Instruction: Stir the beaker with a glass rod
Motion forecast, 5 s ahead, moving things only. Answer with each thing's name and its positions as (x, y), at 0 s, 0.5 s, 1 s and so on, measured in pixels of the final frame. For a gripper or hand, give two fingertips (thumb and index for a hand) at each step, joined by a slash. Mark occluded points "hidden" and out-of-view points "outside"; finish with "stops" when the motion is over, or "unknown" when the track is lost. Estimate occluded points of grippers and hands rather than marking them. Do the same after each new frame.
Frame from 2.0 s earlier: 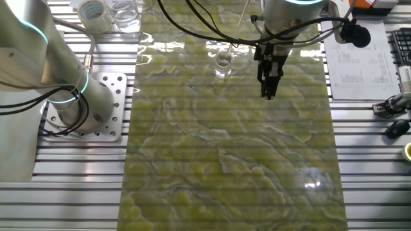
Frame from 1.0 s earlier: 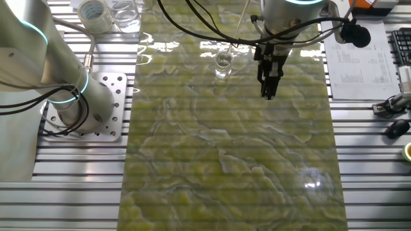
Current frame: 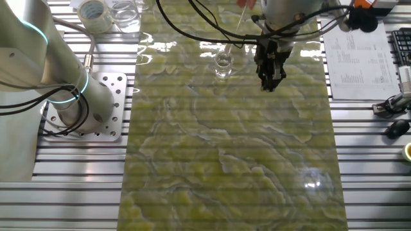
black robot gripper: (263, 89)/(271, 90) (262, 86)/(271, 87) (261, 84)/(270, 84) (261, 82)/(270, 82) (261, 82)/(270, 82) (261, 82)/(270, 82) (262, 82)/(272, 83) (263, 81)/(274, 82) (266, 76)/(280, 78) (265, 74)/(279, 75) (263, 68)/(278, 68)
hand on the right: (241, 6)/(250, 8) (238, 10)/(245, 14) (234, 14)/(240, 19) (233, 16)/(237, 23) (234, 19)/(237, 25) (234, 20)/(237, 27) (234, 21)/(237, 28) (234, 22)/(237, 29) (233, 22)/(235, 30) (230, 24)/(233, 31) (230, 26)/(233, 33)

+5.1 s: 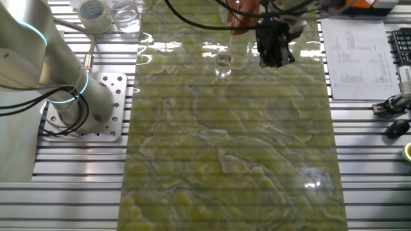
black robot gripper: (263, 66)/(277, 67) (252, 50)/(266, 49) (249, 50)/(262, 49) (248, 50)/(261, 48) (243, 43)/(255, 42) (233, 33)/(245, 34) (233, 17)/(245, 21) (231, 11)/(243, 14) (231, 8)/(242, 11) stops
hand on the right: (230, 26)/(233, 33) (229, 30)/(232, 37) (229, 33)/(232, 41) (229, 35)/(232, 43) (229, 35)/(232, 44) (229, 35)/(232, 44) (229, 36)/(233, 43) (230, 32)/(233, 39) (230, 28)/(234, 36) stops

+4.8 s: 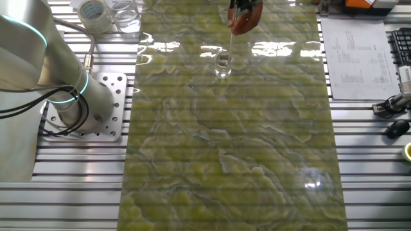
black robot gripper: (231, 8)/(241, 10) (232, 9)/(240, 11) (231, 9)/(239, 10) (232, 6)/(239, 7) (233, 3)/(240, 4) (234, 2)/(241, 3) (236, 2)/(242, 3) (238, 3)/(243, 4) stops

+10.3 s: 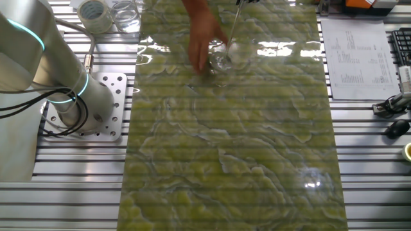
hand on the left: (227, 42)/(202, 70) (223, 45)/(207, 69) (220, 48)/(211, 70) (220, 49)/(212, 73) (221, 51)/(215, 74) (222, 53)/(217, 76) (222, 53)/(217, 77) (222, 54)/(216, 78) (223, 52)/(215, 77) (225, 45)/(212, 72) (227, 37)/(209, 67)

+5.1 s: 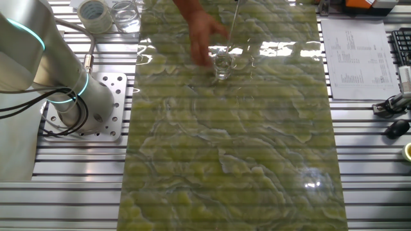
hand on the left: (227, 36)/(209, 65) (233, 31)/(231, 42) (233, 28)/(236, 37) (231, 26)/(234, 36) (232, 28)/(234, 39) (233, 28)/(236, 38) (233, 28)/(235, 38) (233, 29)/(235, 40) (234, 27)/(236, 38) (236, 24)/(238, 33) (238, 21)/(239, 30)

